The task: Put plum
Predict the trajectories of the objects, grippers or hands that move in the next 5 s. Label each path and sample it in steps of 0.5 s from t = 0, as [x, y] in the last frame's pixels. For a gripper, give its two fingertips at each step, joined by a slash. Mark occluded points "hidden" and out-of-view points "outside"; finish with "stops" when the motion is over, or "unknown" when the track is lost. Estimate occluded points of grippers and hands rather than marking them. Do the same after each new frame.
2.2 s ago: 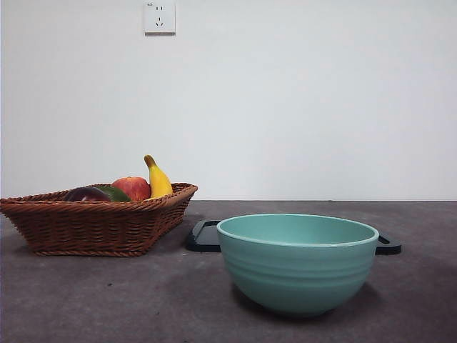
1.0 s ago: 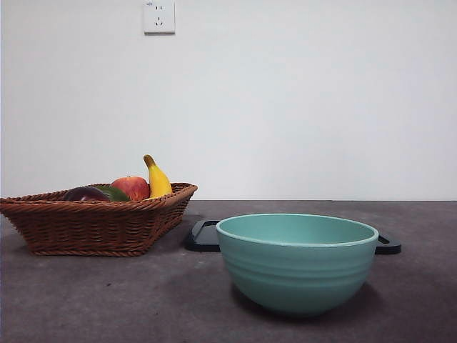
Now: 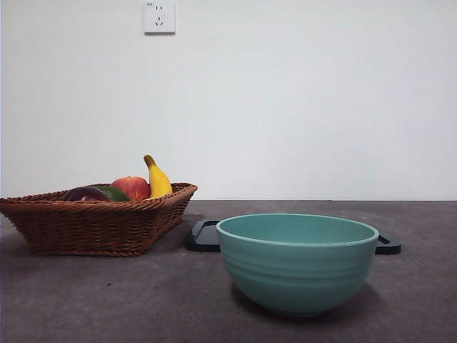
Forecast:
dark red plum: [86, 208] [86, 208] [86, 208] [86, 208] [86, 208] [86, 208] [93, 193] [148, 131] [241, 130] [284, 224] [293, 252]
left gripper: outside outside outside outside [42, 141]/[96, 125] [62, 196]/[113, 191] [71, 190]/[115, 187] [123, 132]/[165, 118] [214, 133]/[259, 114] [262, 220]/[305, 219] [274, 230]/[319, 232]

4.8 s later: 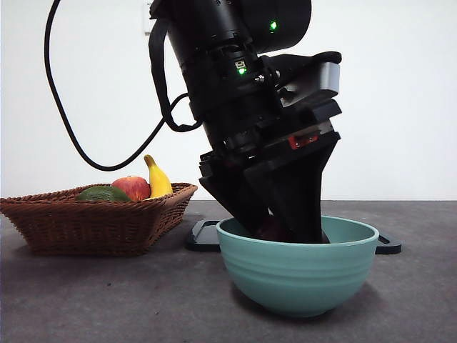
dark red plum: [292, 252] [295, 253] [295, 253] [295, 253] [295, 253] [295, 253] [295, 253] [295, 253] [295, 253] [297, 253] [286, 225]
teal ribbed bowl: [298, 264] [298, 264] [298, 264] [298, 264] [298, 264] [298, 264] [298, 264] [298, 264] [298, 264] [301, 264] [288, 234]
left gripper: [272, 250]/[312, 253] [274, 193]/[328, 193] [166, 30]/[206, 1] [68, 63]/[95, 0] [42, 70]/[66, 0] [41, 71]/[65, 0] [42, 70]/[66, 0] [43, 70]/[67, 0] stops
right gripper: outside outside outside outside outside outside [367, 148]/[412, 177] [337, 199]/[377, 214] [331, 236]/[348, 241] [335, 243]/[346, 246] [325, 214]/[336, 217]

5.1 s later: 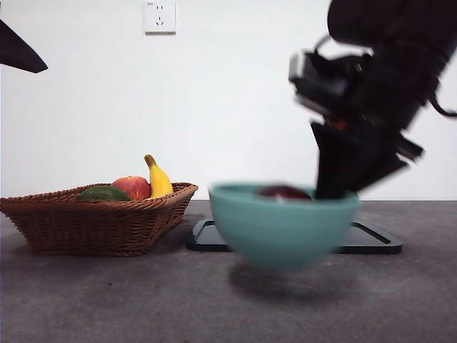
dark red plum: [283, 218] [280, 152] [277, 162] [280, 198] [281, 209] stops
teal ribbed bowl: [284, 226] [280, 158] [277, 167] [280, 204] [281, 215] stops
right gripper: [323, 207]/[333, 209] [313, 148]/[321, 149] [307, 158]/[313, 159] [310, 195]/[316, 195] [310, 205]/[319, 207] [306, 188]/[325, 193] [315, 122]/[338, 127] [348, 21]/[374, 33] outside [417, 3]/[437, 39] [430, 14]/[448, 51]

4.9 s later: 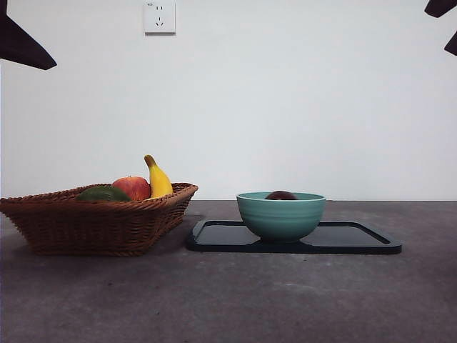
dark red plum: [281, 210] [281, 210] [281, 210] [281, 210] [281, 210] [281, 210] [277, 209] [281, 201] [238, 49] [154, 2] [110, 73]
left gripper: [55, 66]/[79, 0] [55, 66]/[79, 0] [85, 52]/[111, 0] [151, 39]/[186, 11] [229, 116]/[274, 93] [256, 195]/[304, 186] [259, 207]/[306, 202] [264, 201]/[301, 196] [219, 53]/[256, 37] [134, 3]/[171, 2] [86, 74]/[130, 62]

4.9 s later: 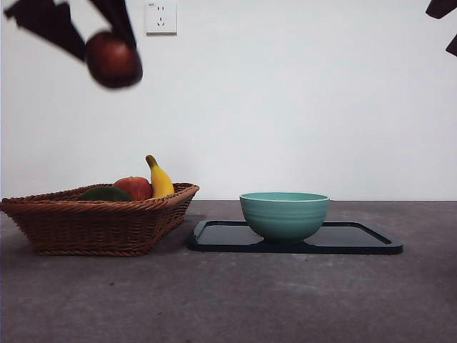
dark red plum: [114, 59] [85, 170] [89, 203] [88, 210] stops
left gripper: [89, 61]/[134, 48] [65, 165]/[108, 164] [74, 202]/[114, 201] [71, 156]/[114, 147] [71, 28]/[107, 0] [16, 46]/[43, 0] stops
right gripper: [431, 16]/[450, 53] [429, 15]/[448, 52] [427, 14]/[446, 51] [421, 10]/[440, 47] [406, 1]/[423, 36] [406, 1]/[423, 36] [405, 1]/[423, 37] [373, 22]/[403, 48] [338, 73]/[374, 91] [319, 143]/[352, 155] [303, 190]/[335, 200]

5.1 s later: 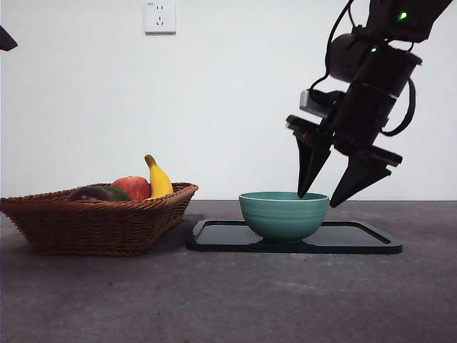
teal ribbed bowl: [283, 217] [284, 216] [287, 196] [299, 121] [305, 95] [296, 176] [294, 245] [292, 262] [288, 263] stops
right gripper: [301, 197]/[332, 207] [316, 212]/[322, 213] [319, 188]/[326, 190] [333, 114]/[341, 116] [345, 86]/[356, 89] [334, 161]/[346, 164] [330, 228]/[342, 231] [327, 230]/[343, 234] [324, 132]/[353, 147] [353, 2]/[379, 35] [390, 10]/[413, 48]

